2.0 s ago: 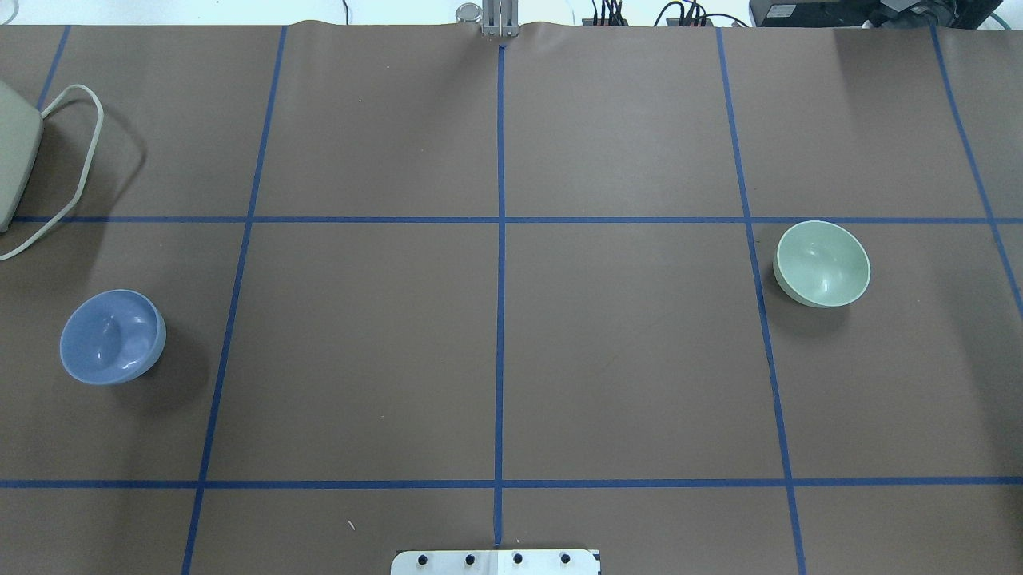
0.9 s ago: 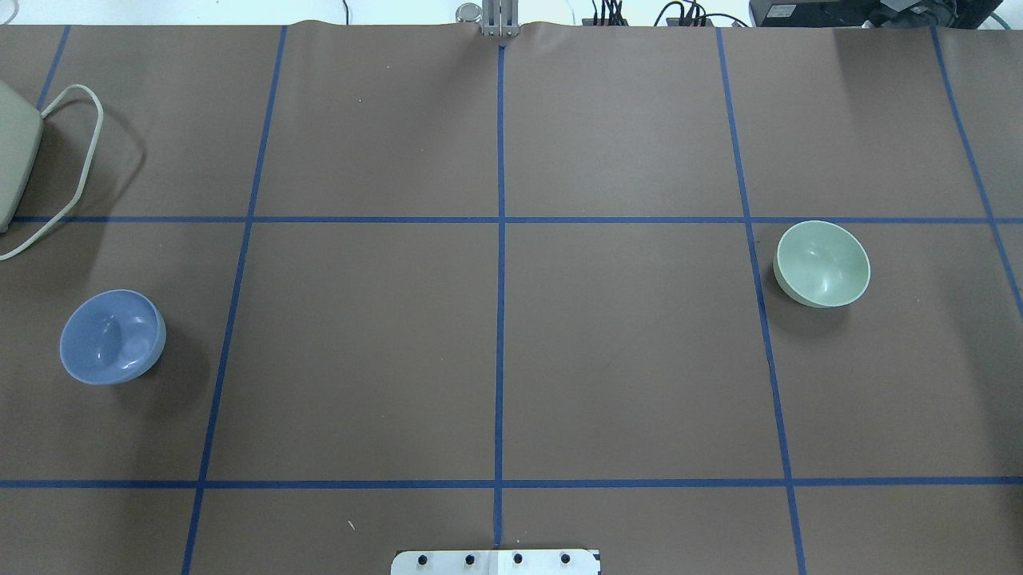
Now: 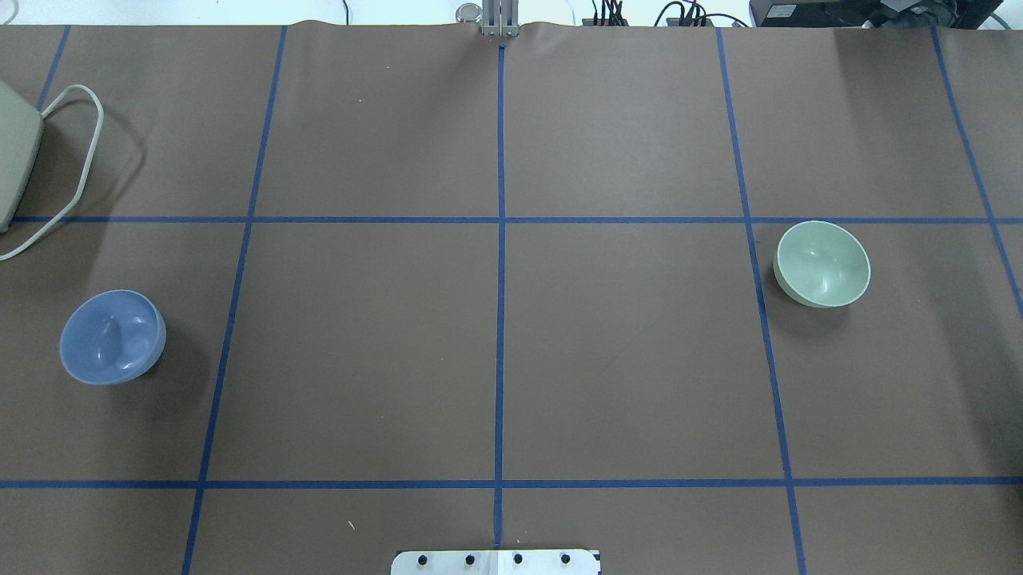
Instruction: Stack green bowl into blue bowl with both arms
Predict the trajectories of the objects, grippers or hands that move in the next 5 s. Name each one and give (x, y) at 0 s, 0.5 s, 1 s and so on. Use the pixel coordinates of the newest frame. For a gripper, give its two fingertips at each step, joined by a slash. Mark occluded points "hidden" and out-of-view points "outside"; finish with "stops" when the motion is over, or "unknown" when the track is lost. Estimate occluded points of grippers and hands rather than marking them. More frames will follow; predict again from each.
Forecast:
blue bowl: (112, 337) (112, 337) (112, 337) (115, 337) (121, 338) (158, 316) (306, 269) (394, 274) (463, 294) (507, 310) (507, 316)
robot's left gripper: outside outside (16, 280)/(71, 291) (61, 311)/(101, 324) (85, 324)/(87, 325) (116, 306)/(118, 306) (260, 251)/(262, 252) (416, 272)/(418, 272) (455, 290)/(457, 290) (464, 301)/(466, 302) (463, 304)/(470, 305)
robot's right gripper: outside (1014, 189)/outside (969, 213)/outside stops

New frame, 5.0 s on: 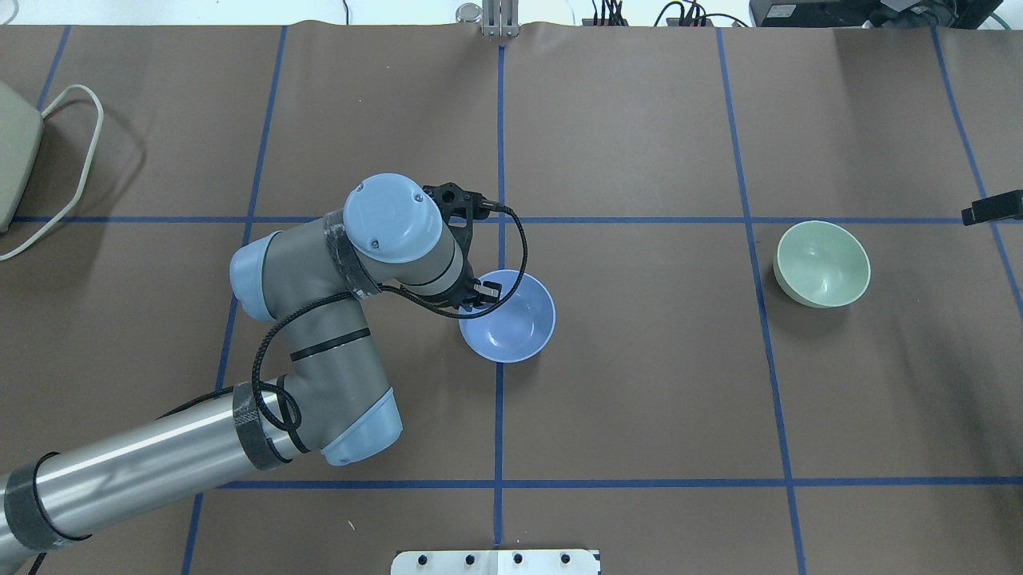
green bowl: (822, 264) (822, 264) (822, 264) (822, 264) (822, 264) (822, 264) (826, 270) (791, 237) (746, 193) (602, 217) (522, 281)
robot's left gripper: (463, 304)/(470, 305) (437, 278)/(483, 286) (291, 195)/(354, 212) (5, 98)/(67, 130) outside outside outside outside outside outside outside
robot's right gripper: (968, 217)/outside (959, 210)/(1020, 201) (927, 190)/(983, 176) (892, 221)/(944, 204) (842, 254)/(892, 234) (846, 268)/(888, 250) (849, 264)/(871, 255) (860, 248)/(863, 247) (793, 192)/(796, 192) (650, 217)/(653, 218) (559, 294)/(563, 295)

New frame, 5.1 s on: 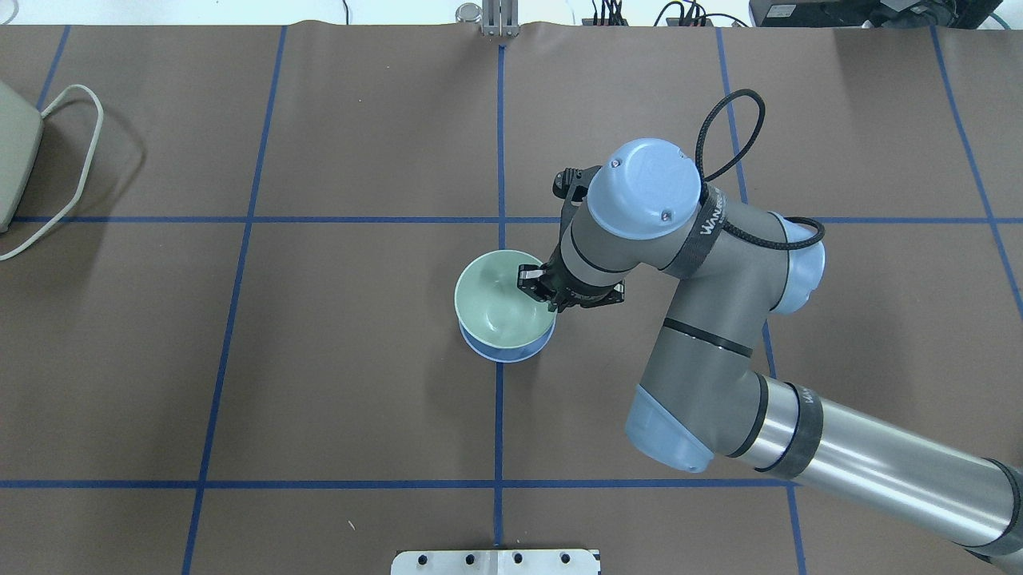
robot's right gripper: (553, 306)/(557, 306) (546, 317)/(550, 317) (551, 317)/(555, 317) (553, 316)/(556, 317) (550, 315)/(556, 316) (531, 294)/(573, 298) (615, 190)/(678, 194) (830, 128)/(892, 118) outside outside outside

